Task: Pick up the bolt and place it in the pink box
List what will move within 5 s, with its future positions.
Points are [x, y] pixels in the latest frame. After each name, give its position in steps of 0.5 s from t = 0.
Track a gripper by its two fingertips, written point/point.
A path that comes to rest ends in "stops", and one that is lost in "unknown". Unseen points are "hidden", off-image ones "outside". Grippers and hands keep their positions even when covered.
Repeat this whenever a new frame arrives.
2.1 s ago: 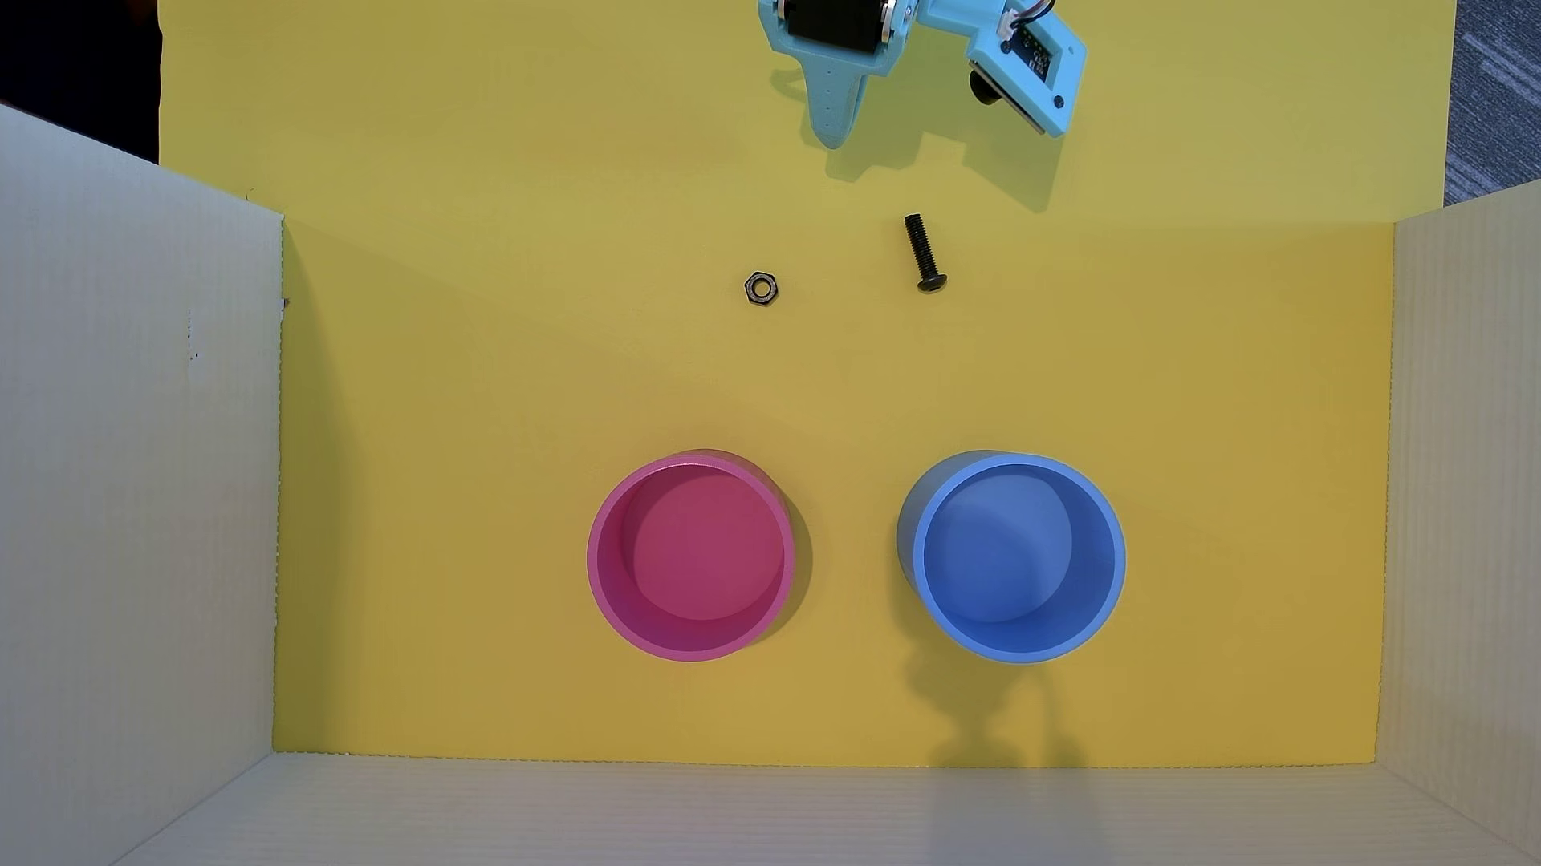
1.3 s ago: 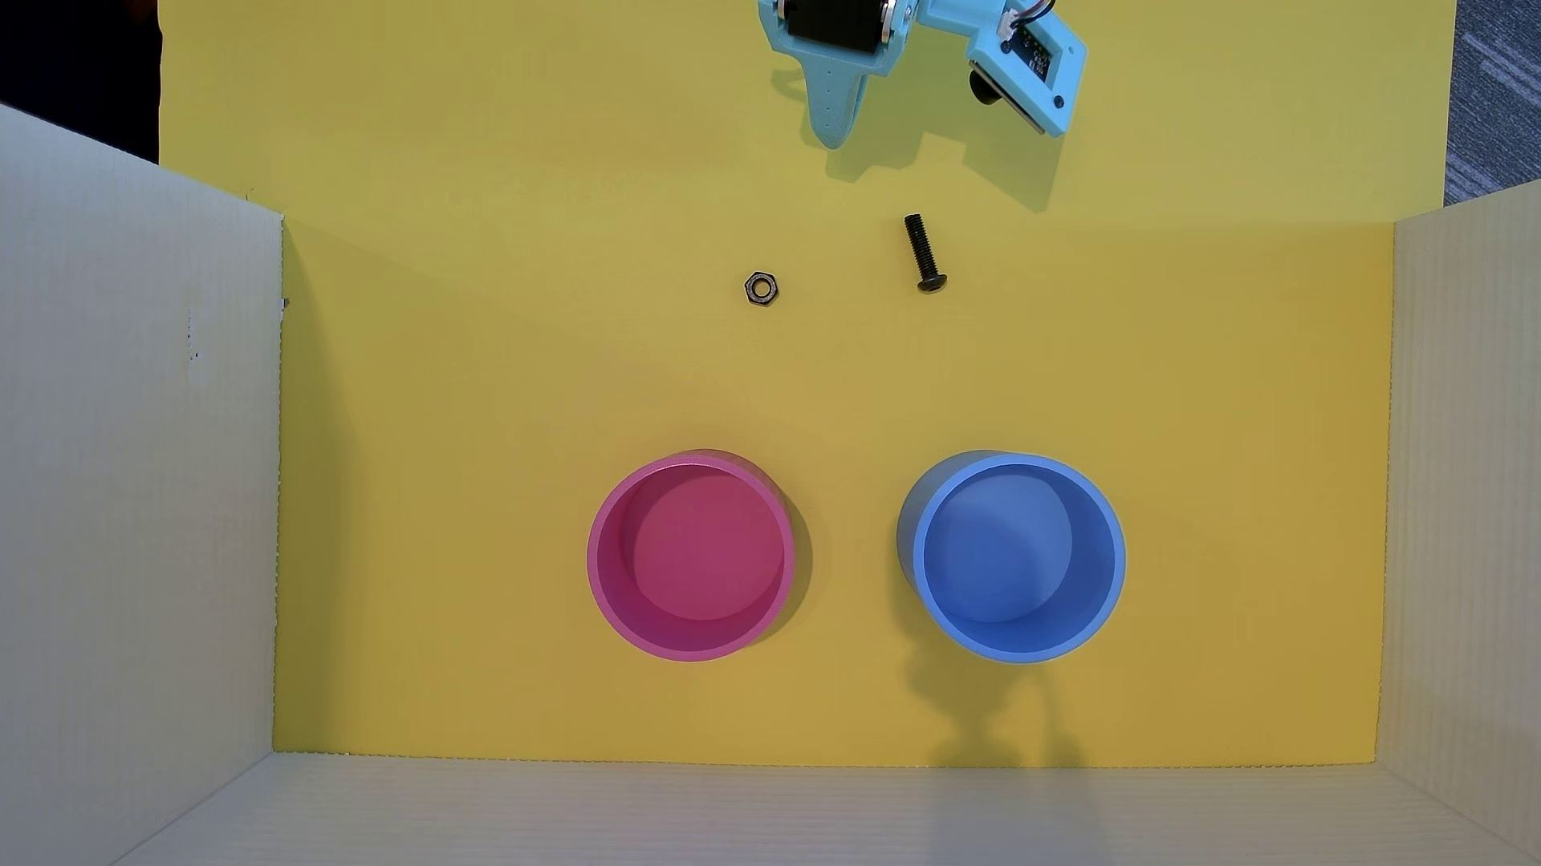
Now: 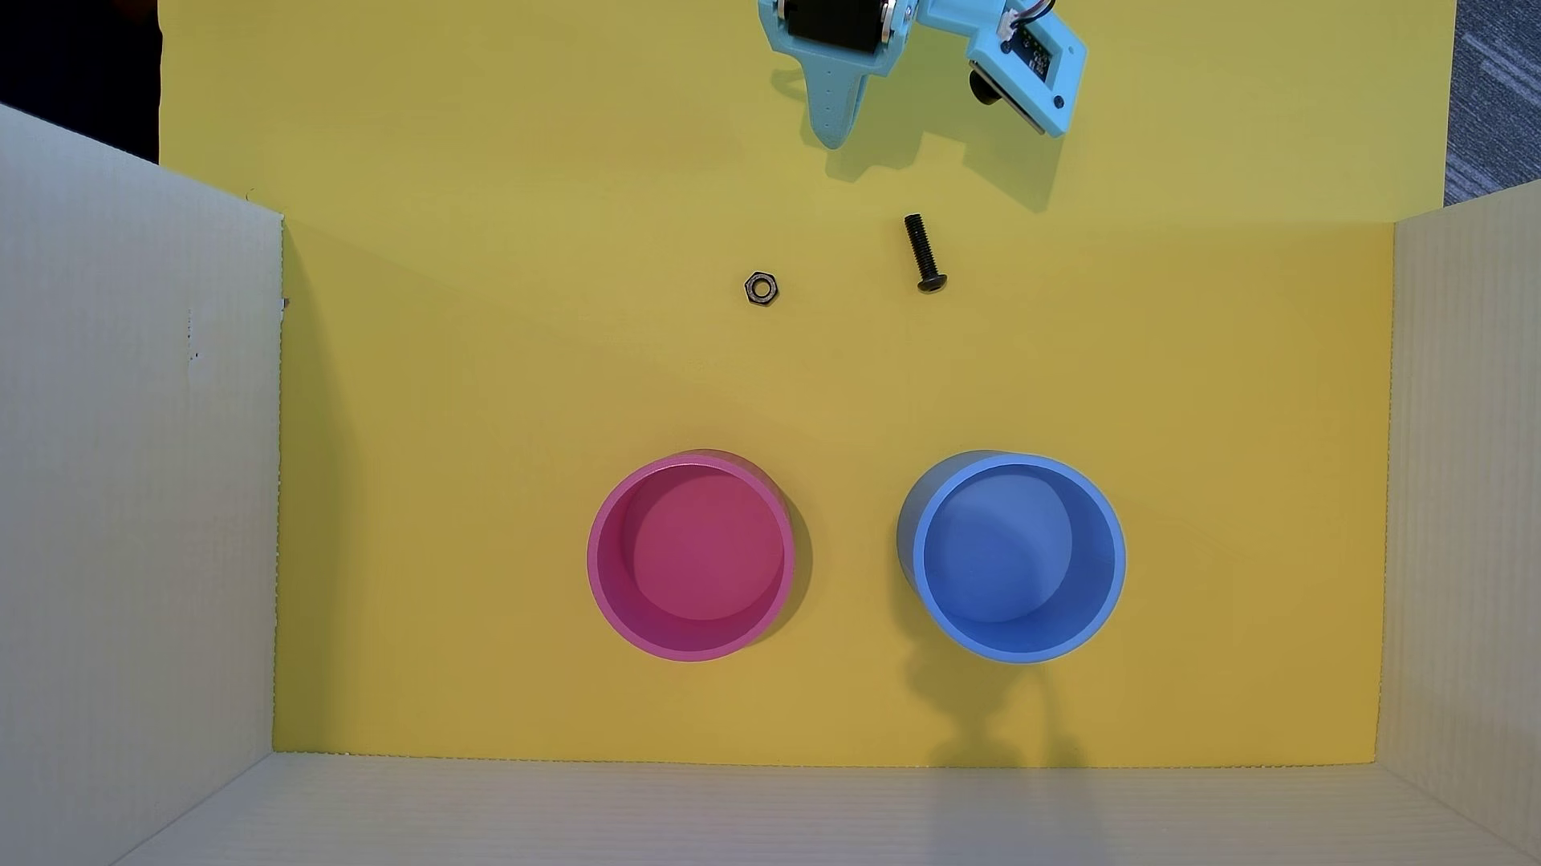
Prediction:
gripper: [834, 121]/[834, 122] [834, 121]/[834, 122] [834, 121]/[834, 122] [834, 121]/[834, 122] [834, 121]/[834, 122] [834, 121]/[834, 122] [834, 121]/[834, 122] [870, 123]/[871, 123] [831, 133]/[832, 133] [829, 154]/[829, 155] [841, 208]/[864, 274]

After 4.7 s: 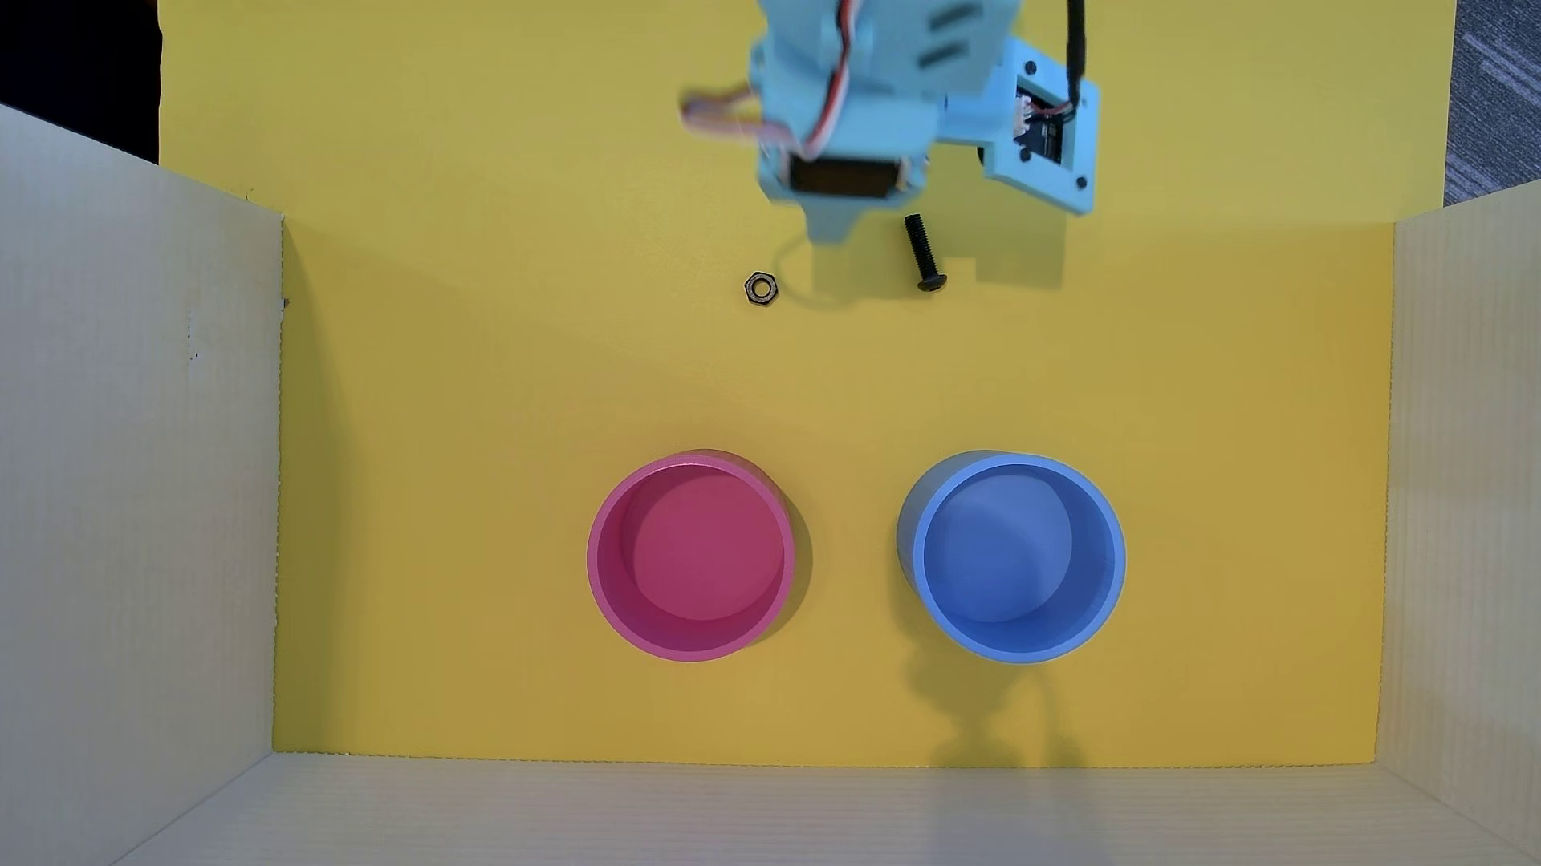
gripper: [830, 183]/[833, 204] [841, 229]/[874, 294] [895, 182]/[953, 226] [889, 204]/[950, 237] [884, 195]/[948, 218] [876, 175]/[940, 192] [874, 209]/[935, 223] [879, 216]/[885, 218] [874, 319]/[878, 323] [764, 456]/[765, 463] [757, 522]/[760, 554]

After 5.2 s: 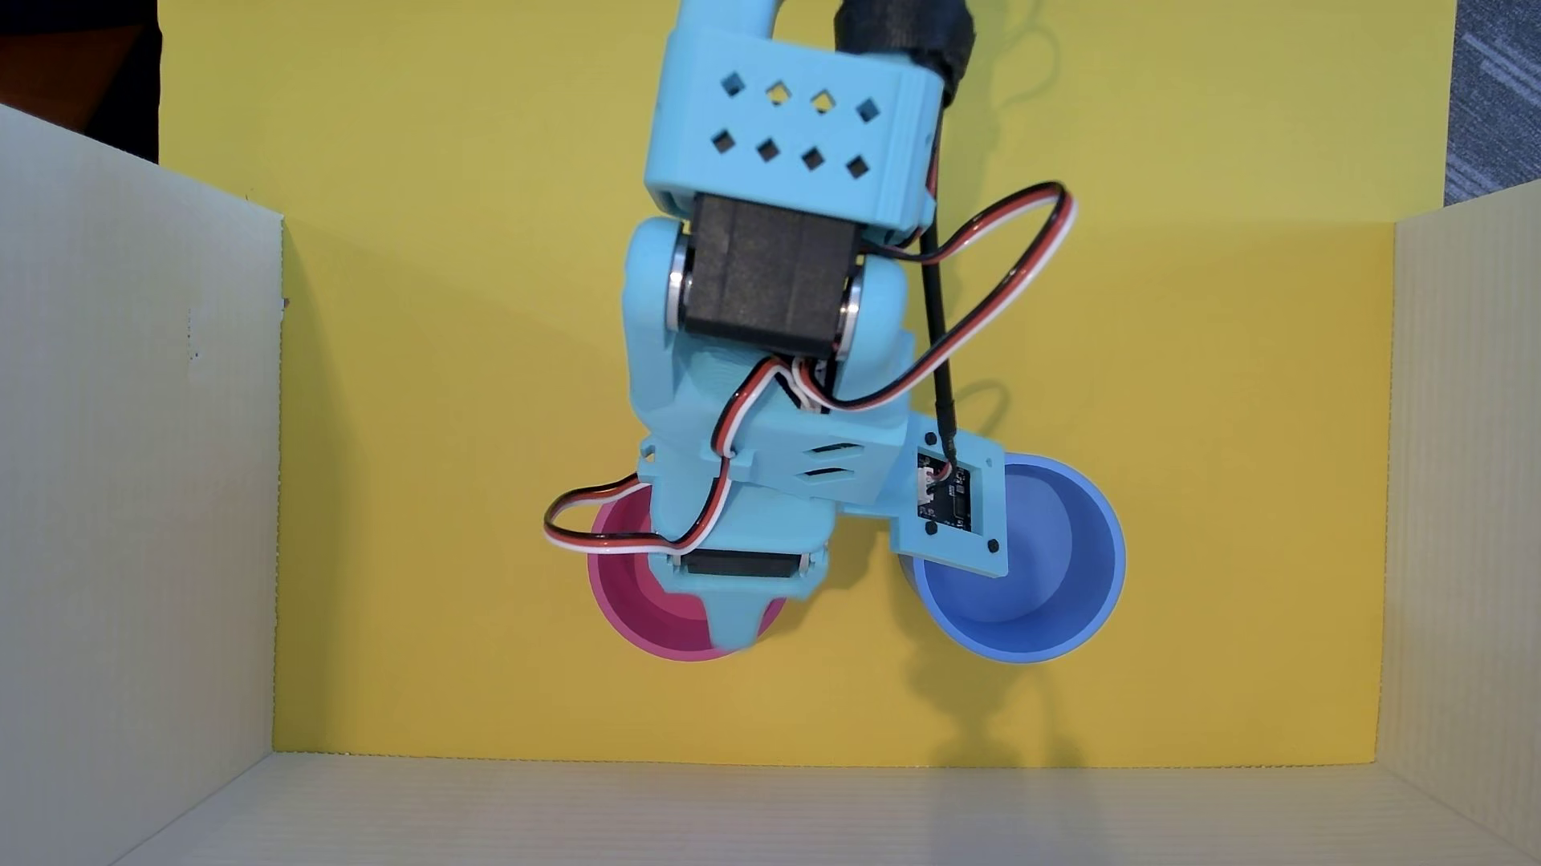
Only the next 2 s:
gripper: [757, 524]/[765, 601] [806, 381]/[807, 383] [816, 314]/[816, 315] [825, 276]/[824, 276] [896, 156]/[896, 158]

